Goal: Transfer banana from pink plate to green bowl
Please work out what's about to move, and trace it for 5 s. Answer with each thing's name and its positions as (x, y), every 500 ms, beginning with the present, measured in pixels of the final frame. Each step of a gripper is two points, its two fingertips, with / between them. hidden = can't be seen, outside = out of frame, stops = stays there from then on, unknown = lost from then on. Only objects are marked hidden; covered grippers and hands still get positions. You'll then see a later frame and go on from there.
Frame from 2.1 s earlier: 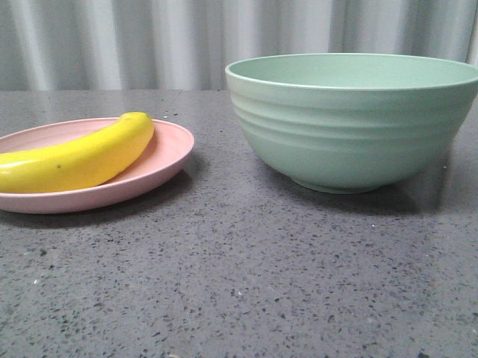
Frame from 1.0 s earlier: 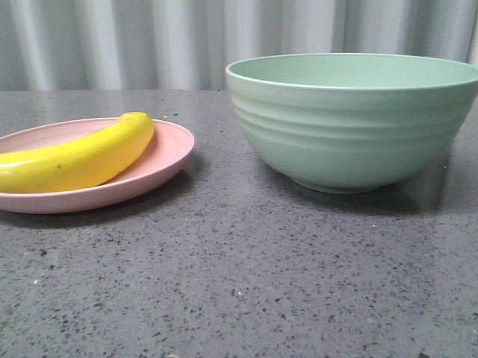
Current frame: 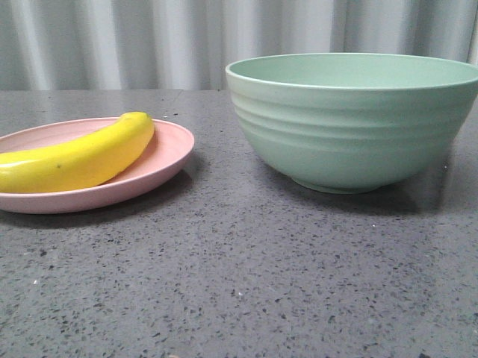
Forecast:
yellow banana: (73, 159) (73, 159) (73, 159) (73, 159) (73, 159) (73, 159) (73, 159) (73, 159) (72, 159) (65, 154) (88, 84)
left black gripper: outside outside outside outside outside outside outside (66, 121)/(16, 121) (86, 164)/(48, 151) (85, 167)/(53, 150) (125, 90)/(90, 79)

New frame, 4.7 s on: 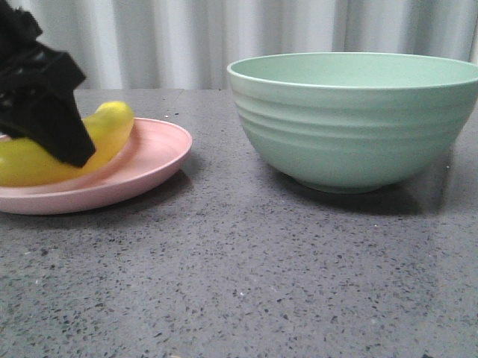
yellow banana: (60, 151) (106, 39) (228, 28) (240, 30) (250, 30) (335, 47) (347, 58) (363, 76) (362, 90) (360, 95) (360, 95)
left black gripper: (85, 161)/(52, 145) (152, 43)/(116, 34) (291, 22)/(246, 15) (307, 24)/(263, 16) outside outside outside outside outside outside outside
right black gripper: outside outside outside (314, 6)/(346, 24) outside outside (302, 16)/(345, 18) outside outside outside outside

